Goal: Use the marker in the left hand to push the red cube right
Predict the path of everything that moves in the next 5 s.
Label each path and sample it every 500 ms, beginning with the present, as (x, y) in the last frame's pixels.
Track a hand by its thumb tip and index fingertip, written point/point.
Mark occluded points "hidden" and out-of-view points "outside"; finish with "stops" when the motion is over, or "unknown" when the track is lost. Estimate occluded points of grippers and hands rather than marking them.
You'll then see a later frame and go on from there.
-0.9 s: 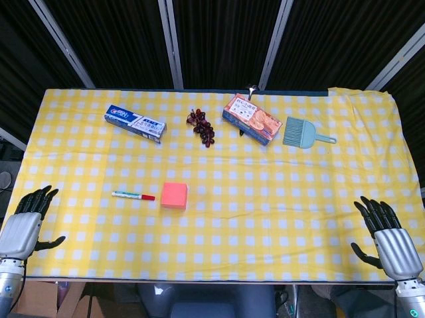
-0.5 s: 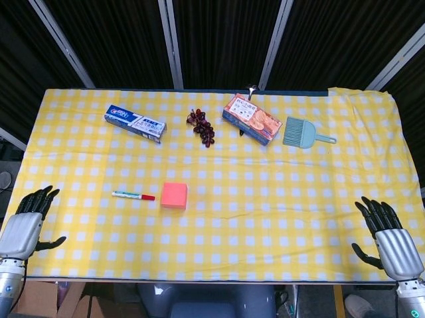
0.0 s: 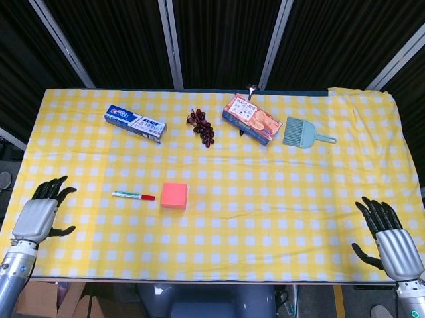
marker with red cap: (133, 195) (133, 195) (133, 195) (133, 196) (133, 196) (135, 195) (150, 197) (161, 195) (172, 194) (177, 193) (188, 193)
red cube: (174, 196) (174, 196) (174, 196) (174, 196) (174, 196) (174, 196) (184, 195) (193, 193) (204, 193) (209, 193) (221, 194)
left robot hand: (75, 227)/(76, 189) (106, 207)/(106, 191) (123, 197)/(123, 185) (128, 200)/(128, 191) (128, 198)/(128, 192) (129, 197)/(129, 191) (144, 199)/(145, 194) (155, 197)/(155, 192) (165, 196)/(165, 191) (171, 195)/(170, 190) (182, 195)/(182, 190)

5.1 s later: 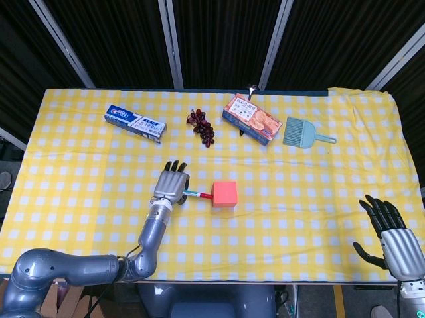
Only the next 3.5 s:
marker with red cap: (192, 193) (205, 191) (215, 192) (221, 192) (229, 195) (224, 195) (192, 190) (154, 195)
red cube: (224, 194) (237, 194) (248, 195) (254, 195) (262, 197) stops
left robot hand: (185, 195)/(185, 190) (198, 193)/(198, 188) (209, 194)/(209, 189) (214, 194)/(214, 189) (222, 197)/(222, 191) (218, 197)/(218, 192) (185, 192)/(185, 187) (147, 197)/(147, 191)

